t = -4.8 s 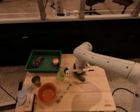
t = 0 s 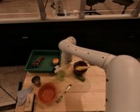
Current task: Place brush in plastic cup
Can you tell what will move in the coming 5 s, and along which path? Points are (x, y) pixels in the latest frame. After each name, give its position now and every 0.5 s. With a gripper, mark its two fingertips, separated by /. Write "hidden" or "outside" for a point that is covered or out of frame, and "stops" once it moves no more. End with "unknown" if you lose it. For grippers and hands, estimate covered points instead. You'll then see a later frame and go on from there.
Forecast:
white dish brush: (65, 67) (65, 66) (65, 66) (63, 69) (62, 70) (61, 71) (61, 72) (61, 72) (61, 73) stops
robot gripper: (66, 68)/(65, 66) (66, 68)/(65, 66) (66, 68)/(65, 66) (65, 70)/(64, 68) (64, 71)/(63, 69) (64, 72)/(62, 69) (66, 74)/(61, 69) (66, 75)/(61, 68) (67, 75)/(60, 67) stops

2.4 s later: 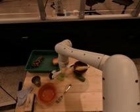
white dish brush: (61, 71) (61, 71) (61, 72) (61, 73) stops
robot gripper: (64, 72)/(62, 70) (66, 74)/(62, 69) (66, 74)/(61, 68) (67, 75)/(60, 67) (68, 76)/(59, 66) stops

